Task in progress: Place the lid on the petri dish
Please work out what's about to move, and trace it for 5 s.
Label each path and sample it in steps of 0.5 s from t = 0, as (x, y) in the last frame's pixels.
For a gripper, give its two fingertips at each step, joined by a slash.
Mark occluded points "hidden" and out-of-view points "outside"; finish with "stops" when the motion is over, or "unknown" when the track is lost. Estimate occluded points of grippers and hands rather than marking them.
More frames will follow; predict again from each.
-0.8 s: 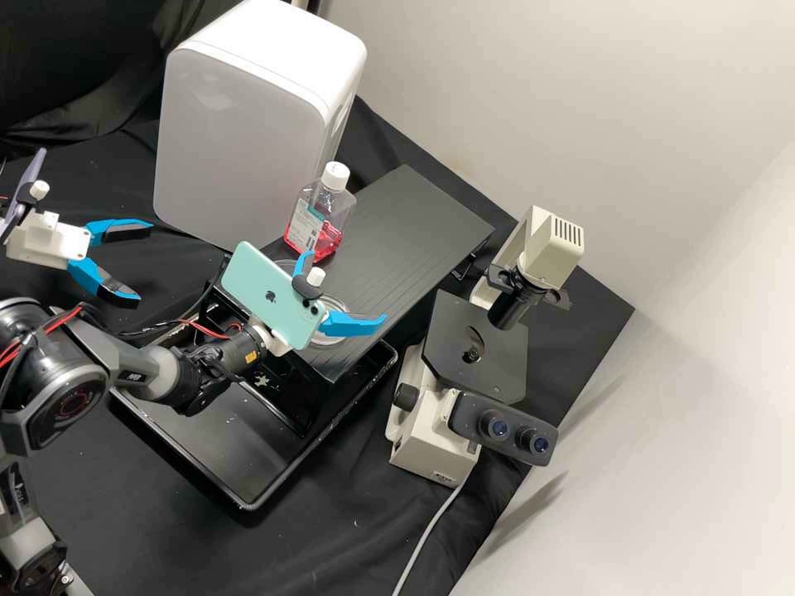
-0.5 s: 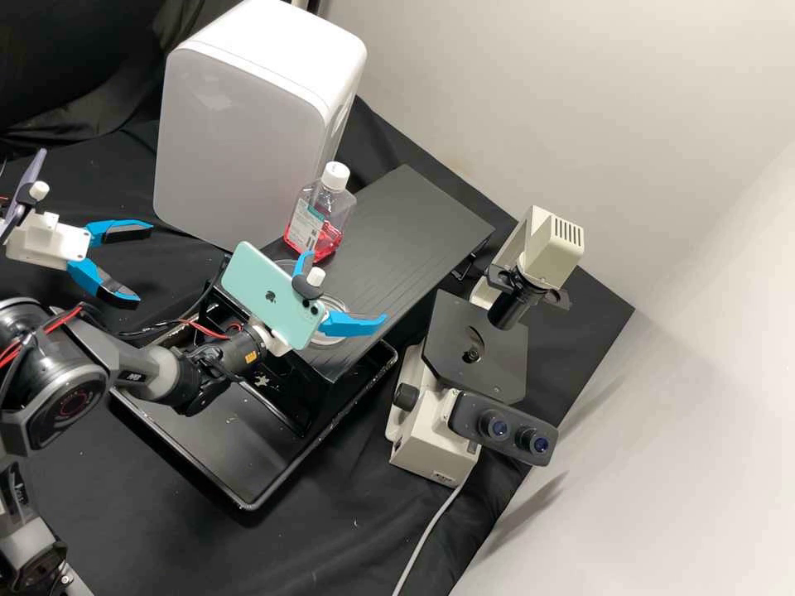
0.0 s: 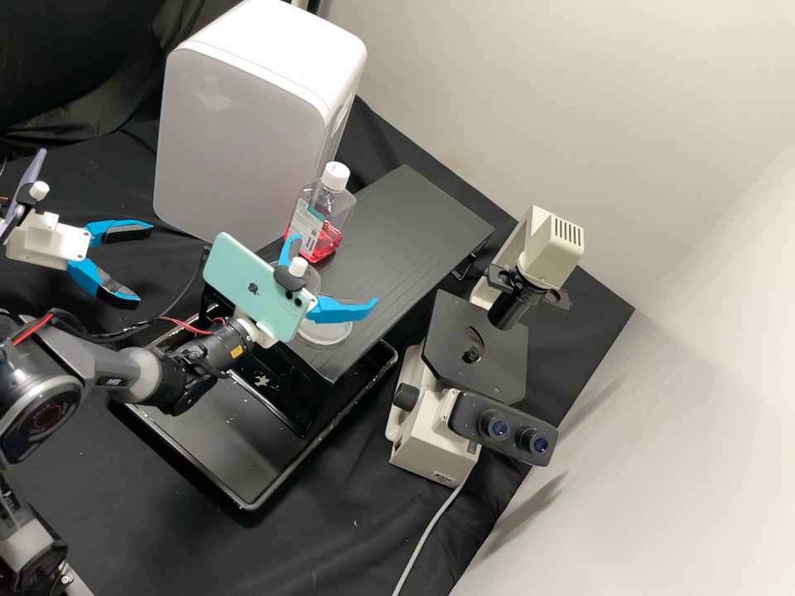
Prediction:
robot's right gripper: (372, 306)/(296, 240) (330, 288)/(247, 245) (331, 294)/(250, 249) (337, 303)/(258, 257) (328, 295)/(282, 266) (331, 297)/(287, 265) (335, 297)/(290, 265) (355, 331)/(282, 267) (355, 329)/(282, 264) (346, 308)/(269, 250) (339, 307)/(263, 257)

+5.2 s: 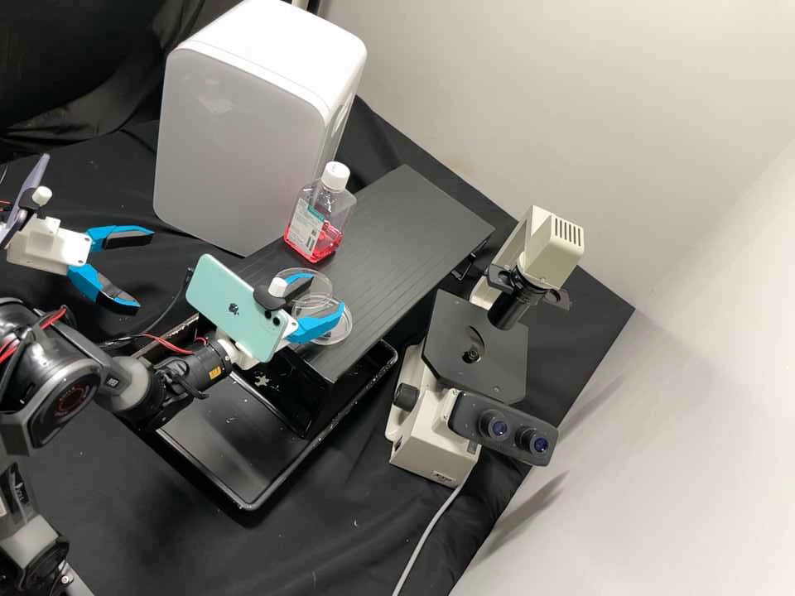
clear petri dish lid: (303, 288) (303, 288) (303, 288) (303, 288) (303, 288) (303, 288) (303, 288) (308, 291) (320, 296) (322, 298) (324, 305)
robot's right gripper: (355, 332)/(283, 268) (355, 325)/(281, 261) (339, 303)/(262, 250) (339, 307)/(263, 257) (334, 300)/(292, 269) (339, 303)/(296, 272) (344, 310)/(303, 276) (348, 320)/(308, 281) (346, 326)/(306, 287) (342, 330)/(302, 291) (350, 350)/(281, 281)

